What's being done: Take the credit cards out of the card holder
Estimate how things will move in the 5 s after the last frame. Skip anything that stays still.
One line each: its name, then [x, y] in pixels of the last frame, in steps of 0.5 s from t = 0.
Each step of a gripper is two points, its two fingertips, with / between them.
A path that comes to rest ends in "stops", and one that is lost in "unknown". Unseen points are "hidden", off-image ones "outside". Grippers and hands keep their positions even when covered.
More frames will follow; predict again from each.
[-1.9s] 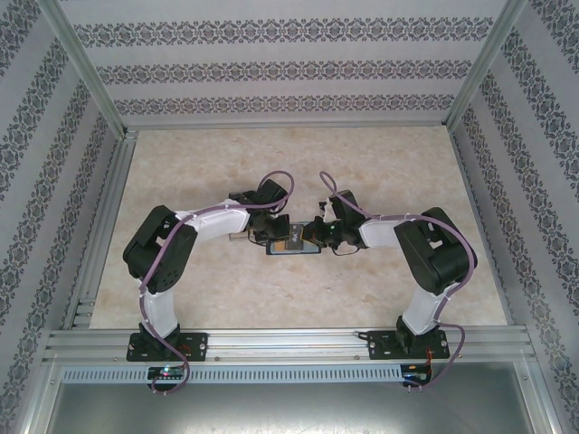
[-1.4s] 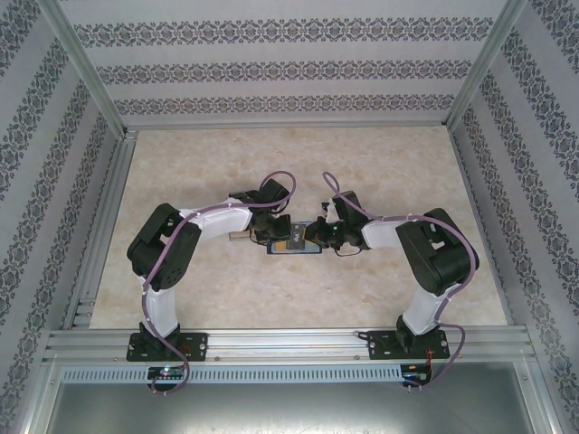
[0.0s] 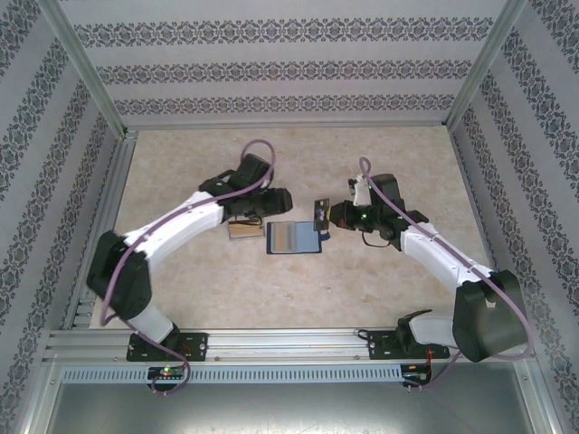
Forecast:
black VIP card: [321, 214] [280, 186] [242, 194] hidden hidden hidden [244, 199] stops
robot's left gripper: [273, 212]/[291, 207] [195, 207]/[225, 191] [166, 229]/[195, 210] [160, 237]/[190, 217] [160, 237]/[190, 217] [159, 238]/[189, 218] [163, 241]/[193, 222] [211, 235]/[232, 223] [262, 237]/[277, 231] [278, 238]/[292, 233] [280, 241]/[293, 236]
robot's right gripper: [327, 213]/[327, 213] [285, 184]/[286, 183] [244, 193]/[244, 192] [244, 196]/[244, 195] [245, 200]/[245, 200] [244, 196]/[244, 190] [243, 189]/[245, 183] [279, 188]/[285, 183] [314, 234]/[319, 233] [315, 240]/[317, 240] [314, 240]/[316, 240]

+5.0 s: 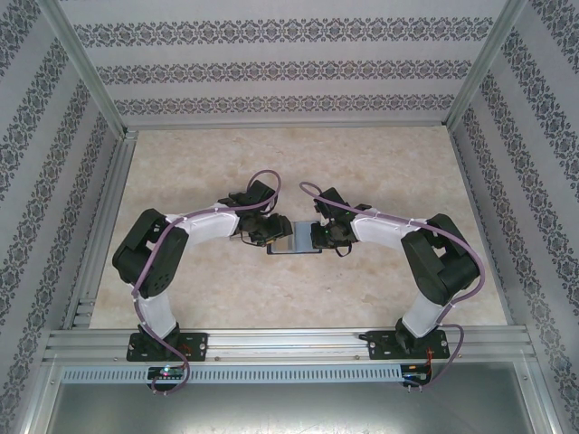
robot's left gripper: [280, 241]/[293, 236] [283, 241]/[295, 236] [287, 242]/[308, 234] [286, 239]/[311, 231] [303, 236]/[325, 228] [307, 235]/[328, 228] [282, 236]/[283, 236] [281, 245]/[282, 245] stops
robot's right gripper: [314, 240]/[316, 240] [313, 240]/[316, 240] [313, 240]/[316, 240] [316, 240]/[322, 240] [324, 233]/[330, 233] [330, 233]/[336, 234] [306, 228]/[308, 228] [296, 235]/[298, 236] stops

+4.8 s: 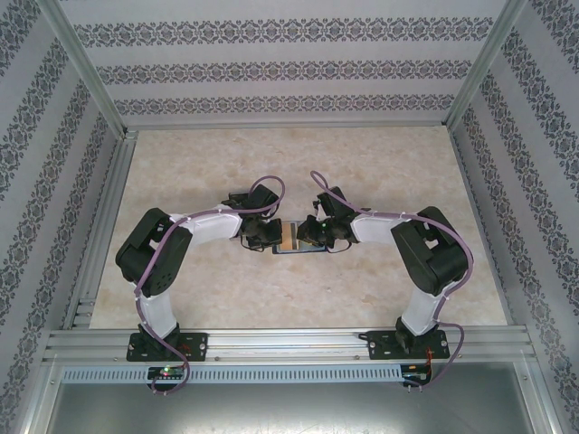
gold card with black stripe: [289, 236] [289, 235] [289, 235] [289, 235] [290, 235] [290, 235] [292, 235] [295, 233] [293, 234] [297, 234] [310, 231]
robot's right gripper: [295, 236]/[298, 237] [294, 234]/[295, 234] [303, 233]/[303, 234] [295, 231]/[297, 232] [297, 232]/[300, 233] [297, 233]/[300, 235] [298, 234]/[299, 234] [303, 232]/[306, 233] [298, 233]/[302, 235] [300, 234]/[300, 234] [317, 229]/[317, 230]

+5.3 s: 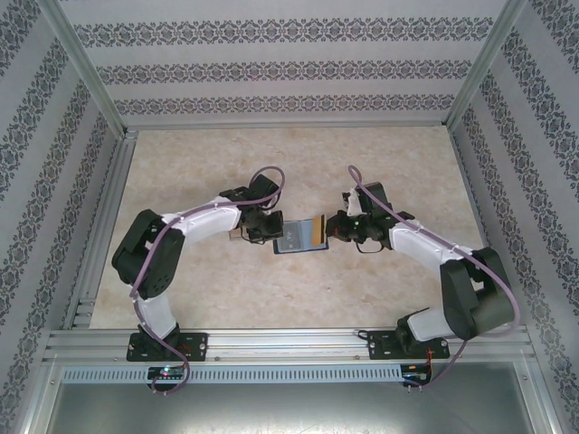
gold card with black stripe: [318, 230] [292, 212] [260, 204] [241, 212] [243, 220] [245, 223] [245, 223] [245, 223] [245, 223] [245, 223] hidden
robot's left gripper: [283, 238]/[283, 238] [229, 207]/[258, 195] [172, 239]/[200, 220] [155, 251]/[184, 231] [153, 253]/[182, 232] [152, 255]/[181, 234] [152, 256]/[181, 235] [172, 256]/[204, 240] [209, 249]/[234, 237] [247, 248]/[267, 240] [270, 241]/[285, 235]
robot's right gripper: [324, 227]/[324, 227] [301, 200]/[302, 200] [262, 202]/[262, 202] [247, 209]/[247, 208] [247, 217]/[248, 217] [245, 220]/[246, 217] [248, 218]/[249, 213] [268, 183]/[273, 179] [297, 207]/[302, 206] [314, 230]/[319, 229] [317, 236]/[322, 236]

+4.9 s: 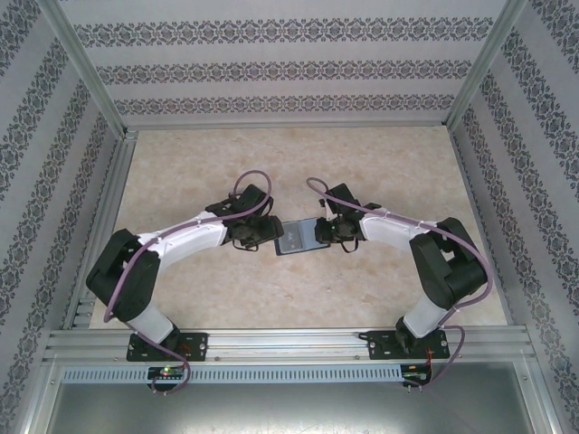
robot's left gripper: [266, 241]/[282, 235] [279, 242]/[292, 238] [282, 243]/[293, 239] [283, 242]/[294, 238] [284, 243]/[295, 239] [282, 241]/[293, 237] [283, 242]/[294, 238] [286, 241]/[306, 234] [294, 235]/[318, 229] [289, 233]/[303, 230] [281, 239]/[281, 239]
robot's right gripper: [316, 233]/[321, 233] [312, 238]/[316, 237] [316, 233]/[325, 233] [321, 236]/[329, 237] [321, 237]/[324, 237] [320, 238]/[324, 238] [320, 238]/[323, 238] [319, 238]/[323, 238] [319, 238]/[323, 238] [320, 229]/[325, 229] [295, 227]/[299, 228]

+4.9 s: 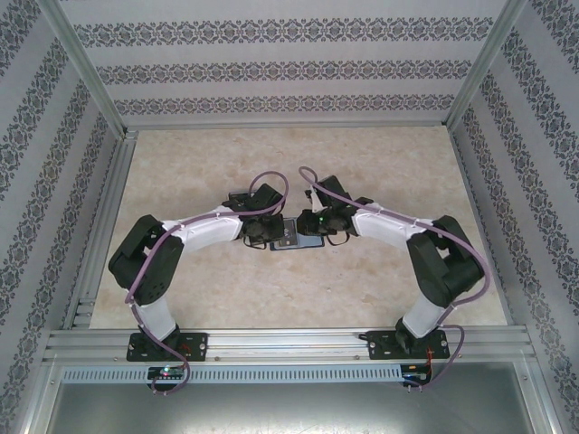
black VIP card: [287, 233] [288, 232] [288, 232] [289, 231] [298, 229] [310, 226] [304, 216] [299, 206] [294, 196] stops
robot's left gripper: [281, 237]/[281, 237] [280, 243]/[280, 243] [281, 243]/[281, 243] [281, 242]/[281, 242] [281, 242]/[282, 242] [282, 241]/[282, 241] [279, 216]/[292, 211] [279, 208]/[286, 200] [288, 198]/[292, 193] [284, 203]/[288, 197] [285, 201]/[286, 200]
robot's right gripper: [297, 225]/[301, 225] [293, 232]/[297, 233] [290, 231]/[294, 231] [295, 230]/[295, 230] [305, 229]/[306, 229] [318, 225]/[319, 225] [321, 207]/[322, 207] [316, 194]/[316, 194] [303, 196]/[303, 196] stops

